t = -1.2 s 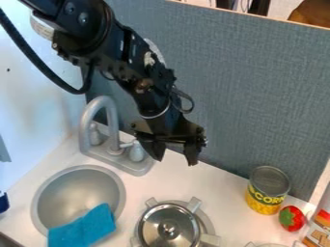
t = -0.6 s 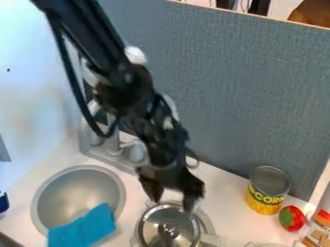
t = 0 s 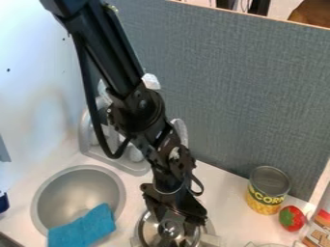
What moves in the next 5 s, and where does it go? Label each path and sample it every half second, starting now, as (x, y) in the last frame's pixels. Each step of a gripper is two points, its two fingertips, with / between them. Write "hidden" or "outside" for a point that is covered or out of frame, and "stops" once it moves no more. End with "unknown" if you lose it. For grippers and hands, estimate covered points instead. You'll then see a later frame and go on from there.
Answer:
steel pot lid: (169, 229) (169, 229) (169, 229) (169, 229) (167, 229) (181, 223) (207, 225) (232, 242) (241, 245) hidden hidden
black robot gripper: (158, 222)/(188, 236) (156, 221)/(186, 236) (157, 224)/(183, 237) (159, 231)/(175, 238) (159, 231)/(169, 236) (174, 225)/(184, 229) (200, 228)/(211, 232) (224, 245)/(236, 245) (234, 245)/(246, 245) outside outside

